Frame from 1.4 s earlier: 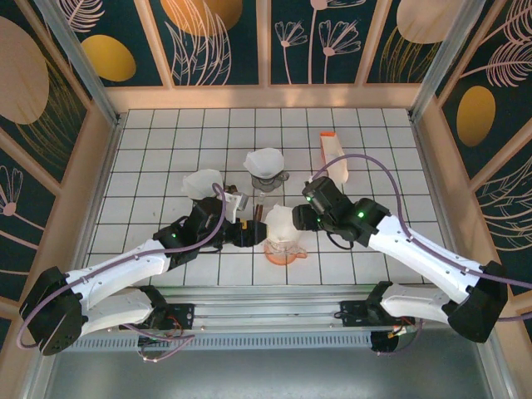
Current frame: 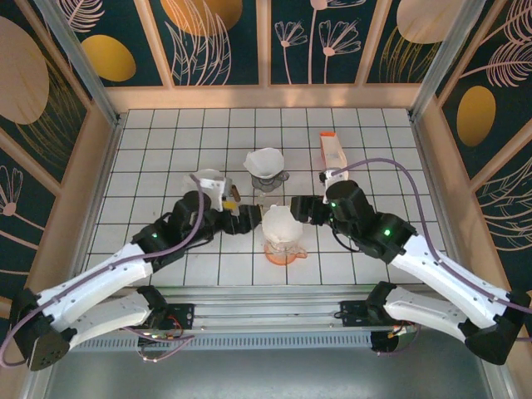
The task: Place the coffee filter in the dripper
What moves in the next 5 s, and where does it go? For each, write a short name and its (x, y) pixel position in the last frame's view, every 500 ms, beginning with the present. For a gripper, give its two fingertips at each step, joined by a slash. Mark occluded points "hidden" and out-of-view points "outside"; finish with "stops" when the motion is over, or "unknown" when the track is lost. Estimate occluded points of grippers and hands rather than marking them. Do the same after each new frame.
robot's left gripper: (236, 205)/(260, 208) (157, 159)/(189, 148) (123, 189)/(152, 173) (126, 196)/(154, 183) (125, 191)/(154, 178) (133, 189)/(162, 179) stops
robot's right gripper: (295, 200)/(319, 198) (295, 194)/(321, 191) (299, 197)/(325, 193) (309, 195)/(336, 192) (312, 195)/(339, 193) (312, 195)/(340, 193) (334, 182)/(364, 187) (368, 167)/(399, 176) (361, 182)/(390, 188) (366, 178)/(394, 185) (367, 177)/(395, 184)

